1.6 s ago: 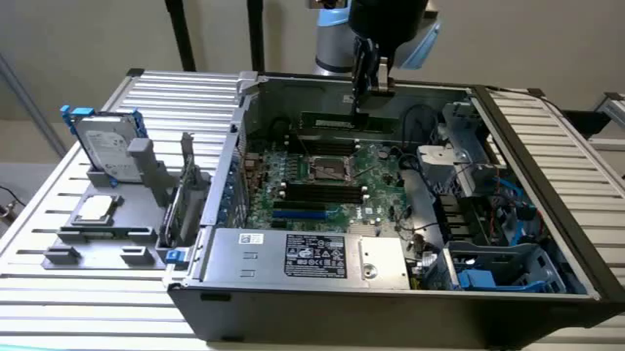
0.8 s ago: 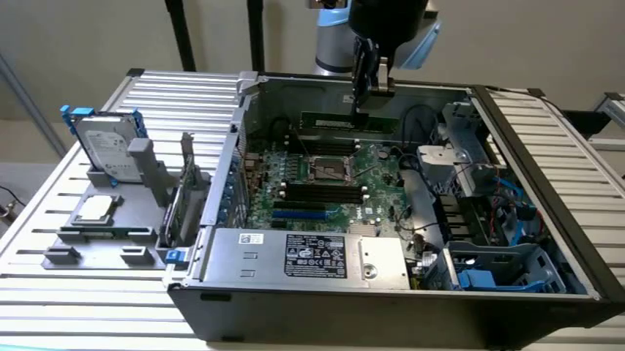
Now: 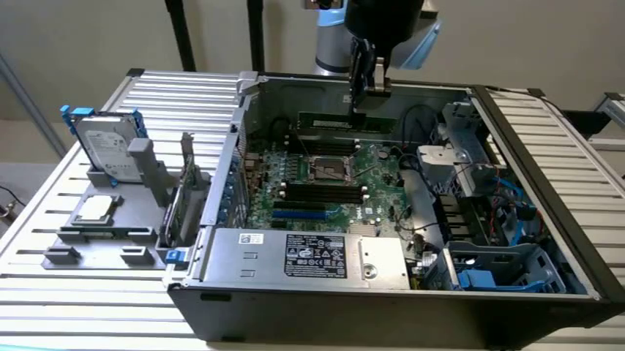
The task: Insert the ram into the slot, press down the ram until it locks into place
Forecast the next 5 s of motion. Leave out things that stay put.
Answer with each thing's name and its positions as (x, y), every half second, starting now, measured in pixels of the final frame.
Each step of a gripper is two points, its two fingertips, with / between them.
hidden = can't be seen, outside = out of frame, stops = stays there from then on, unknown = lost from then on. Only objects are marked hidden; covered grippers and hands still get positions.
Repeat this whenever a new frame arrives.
green RAM stick: (347, 124) (341, 127) (336, 130) (334, 134) (333, 138) (332, 143) (332, 148) (332, 153) (332, 157) (331, 161) (331, 166)
gripper: (354, 122)/(355, 123) (344, 125)/(344, 127) (343, 129)/(343, 130) (342, 133)/(342, 134) (341, 137)/(341, 139) (340, 142)/(340, 143) (340, 147)/(340, 148) (340, 151)/(340, 152) (340, 155)/(340, 157) (339, 159)/(339, 161) (338, 164)/(338, 165)

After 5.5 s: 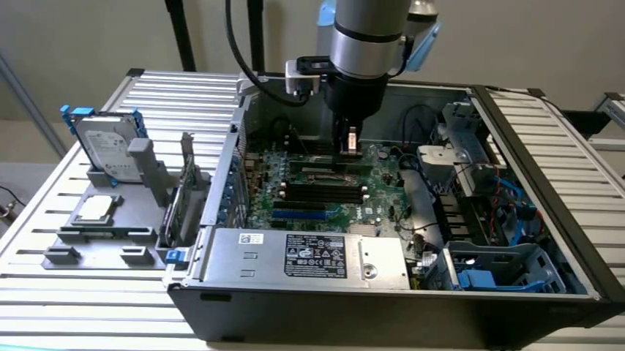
green RAM stick: (331, 171) (330, 175) (329, 179) (328, 182) (326, 186) stops
gripper: (338, 168)/(338, 169) (337, 171)/(338, 173) (337, 175)/(337, 176) (334, 178)/(334, 180) (333, 182)/(333, 183) stops

